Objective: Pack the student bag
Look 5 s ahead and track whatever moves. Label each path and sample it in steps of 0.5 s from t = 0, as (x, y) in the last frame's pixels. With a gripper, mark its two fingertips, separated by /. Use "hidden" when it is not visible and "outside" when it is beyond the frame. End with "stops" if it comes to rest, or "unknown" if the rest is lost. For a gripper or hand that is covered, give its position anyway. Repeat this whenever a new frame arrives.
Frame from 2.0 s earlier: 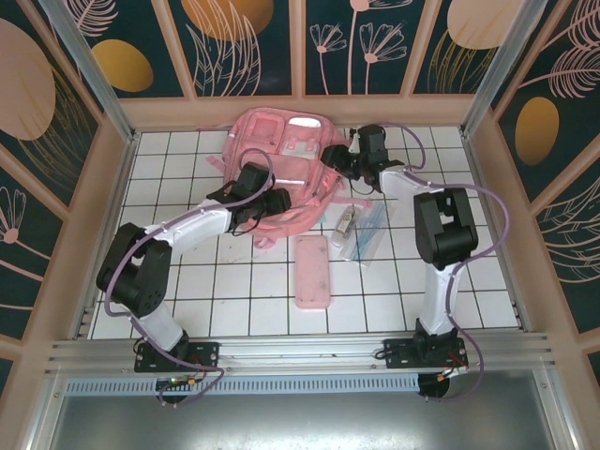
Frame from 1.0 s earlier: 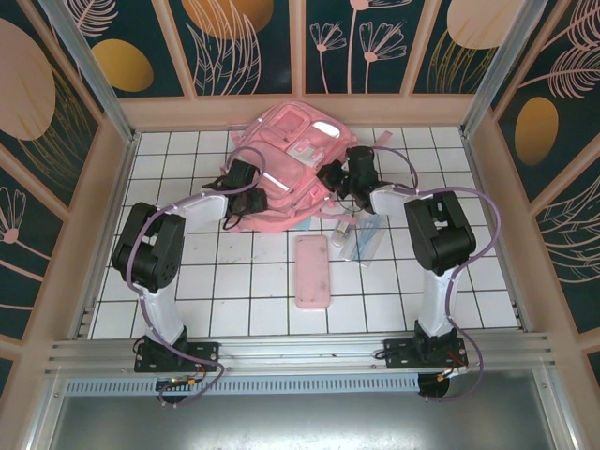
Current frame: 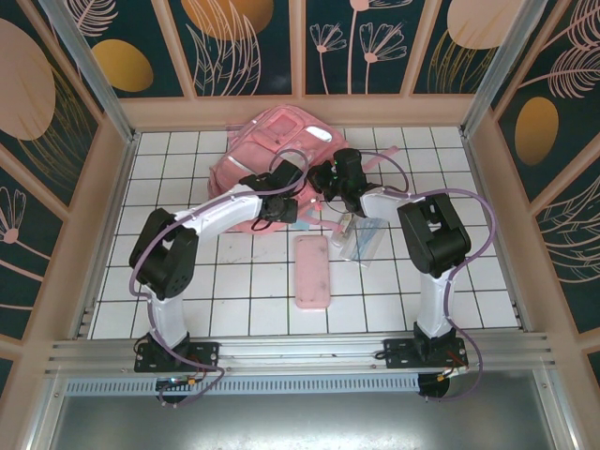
robot's left gripper: (273, 212)/(288, 214) (272, 213)/(277, 214) (276, 210)/(277, 210) (258, 212)/(258, 212) (242, 214)/(242, 214) (267, 234)/(268, 234) (273, 212)/(274, 212) (252, 200)/(272, 202) (255, 224)/(263, 224) (269, 223)/(286, 223) (262, 190)/(283, 190)
robot's right gripper: (306, 174)/(306, 175) (305, 173)/(305, 174) (305, 172)/(305, 172) (303, 175)/(303, 176) (305, 175)/(305, 175) (310, 156)/(314, 160) (319, 160)/(330, 172) (294, 187)/(303, 199) (296, 188)/(296, 188) (305, 172)/(305, 173) (305, 170)/(305, 170)

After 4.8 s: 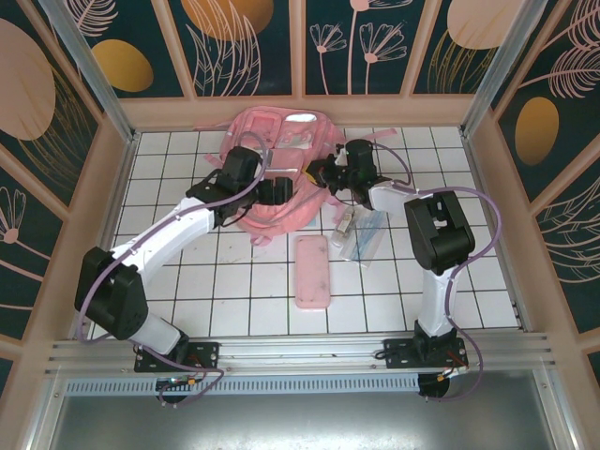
robot's left gripper: (261, 186)/(287, 187) (265, 209)/(285, 209) (279, 204)/(293, 202) (281, 207)/(291, 205) (285, 204)/(286, 204) (276, 202)/(282, 201) (276, 201)/(283, 200) (276, 200)/(278, 200) (274, 206)/(278, 206) (262, 208)/(263, 208) (248, 211)/(249, 211)
robot's right gripper: (305, 170)/(305, 170) (305, 169)/(305, 169) (307, 166)/(307, 167) (307, 166)/(307, 167) (307, 167)/(307, 167) (307, 166)/(307, 167) (307, 167)/(307, 168) (306, 167)/(307, 168) (306, 168)/(307, 169) (308, 169)/(308, 170) (313, 157)/(313, 157)

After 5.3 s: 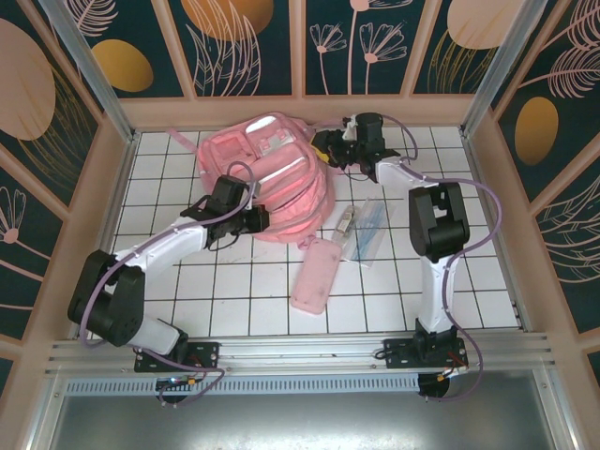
robot's left gripper: (266, 220)/(267, 220) (273, 221)/(273, 221) (273, 220)/(273, 220) (274, 216)/(275, 216) (267, 216)/(268, 216) (259, 224)/(259, 223) (234, 211)/(235, 211) (220, 195)/(220, 194) (210, 190)/(212, 190) (205, 184)/(237, 179) (248, 182)/(280, 189)
robot's right gripper: (311, 143)/(316, 151) (311, 164)/(320, 174) (296, 190)/(304, 201) (293, 193)/(295, 197) (294, 193)/(295, 193) (299, 186)/(300, 187) (298, 186)/(298, 186) (296, 179)/(296, 179) (292, 170)/(292, 170) (292, 158)/(293, 158) (291, 154)/(291, 154)

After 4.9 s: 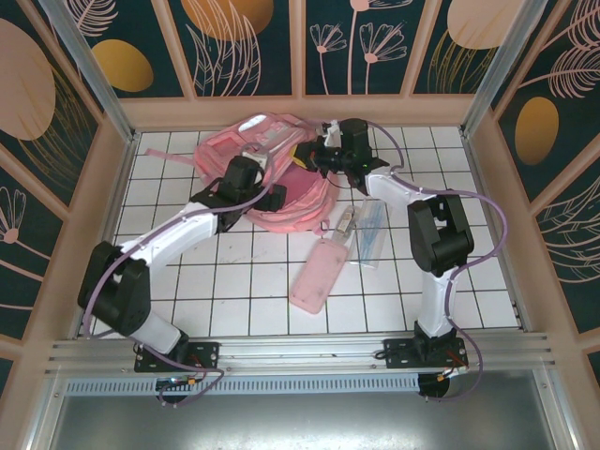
pink backpack: (268, 172) (274, 171) (272, 173) (277, 169) (284, 166) (288, 166) (290, 166) (290, 166) (291, 168) (291, 170) (287, 171)
pink pencil case: (319, 276) (319, 276) (319, 276) (319, 276) (319, 276) (318, 275) (316, 272) (319, 265) (309, 224) (298, 183) hidden
robot's left gripper: (246, 184)/(278, 191) (256, 181)/(257, 182) (263, 185)/(265, 185) (278, 181)/(279, 181) (284, 172)/(285, 172) (286, 171)/(287, 171) (286, 171)/(288, 171) (283, 172)/(284, 172) (277, 176)/(279, 176) stops
robot's right gripper: (291, 154)/(291, 154) (293, 154)/(293, 154) (270, 136)/(272, 138) (308, 162)/(332, 176) (299, 257)/(332, 264) (302, 276)/(335, 287) (299, 270)/(330, 282) (305, 265)/(333, 274) (311, 179)/(340, 187) (289, 157)/(318, 163) (304, 180)/(320, 186)

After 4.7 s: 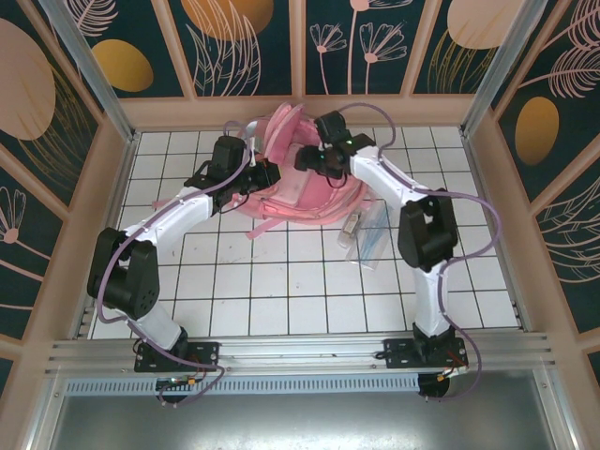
pink backpack: (292, 171) (282, 172) (273, 173) (278, 177) (284, 181) stops
clear pouch with blue rulers: (371, 234) (371, 234) (371, 234) (371, 234) (371, 234) (371, 234) (373, 235) (377, 234) (378, 218) (375, 190) (321, 170)
robot's left gripper: (278, 173)/(279, 172) (278, 171)/(279, 171) (269, 167)/(271, 166) (271, 173)/(272, 173) (270, 189)/(272, 189) (269, 191)/(270, 191) (269, 192)/(270, 192) (269, 192)/(270, 192) (269, 191)/(270, 191) (269, 191)/(270, 191) (271, 185)/(272, 184)
robot's right gripper: (301, 164)/(324, 169) (292, 176)/(300, 179) (267, 170)/(276, 172) (361, 199)/(384, 211) (379, 218)/(401, 232) (373, 217)/(396, 228) (378, 220)/(395, 228) (387, 215)/(393, 218) (396, 203)/(396, 203) (397, 171)/(397, 171) (325, 146)/(325, 147)

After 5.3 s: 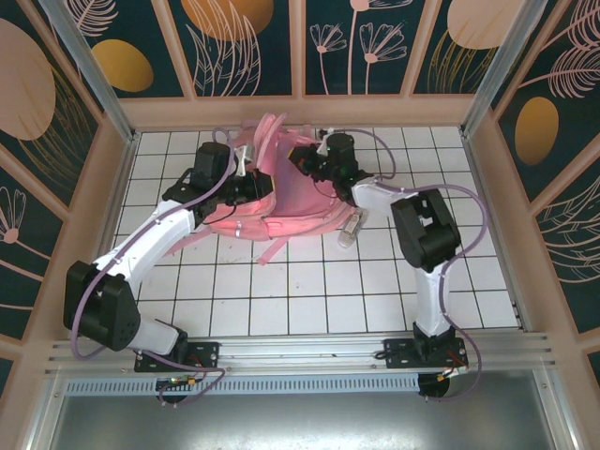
pink backpack: (280, 184) (275, 181) (276, 181) (276, 181) (276, 184) (276, 184) (276, 184) (276, 184) (294, 181) (307, 179) (303, 180)
robot's left gripper: (272, 184)/(274, 184) (273, 176)/(274, 176) (273, 175)/(275, 175) (278, 173)/(284, 170) (253, 203)/(268, 189) (230, 226)/(234, 206) (223, 228)/(226, 208) (222, 229)/(226, 209) (222, 220)/(227, 199) (210, 216)/(216, 193) (231, 218)/(235, 196)
robot's right gripper: (289, 155)/(289, 155) (259, 149)/(259, 149) (262, 163)/(266, 167) (304, 145)/(320, 152) (303, 204)/(323, 205) (275, 226)/(288, 228) (271, 220)/(278, 222) (272, 222)/(272, 222) (281, 227)/(281, 227) (314, 222)/(314, 222) (282, 220)/(282, 220)

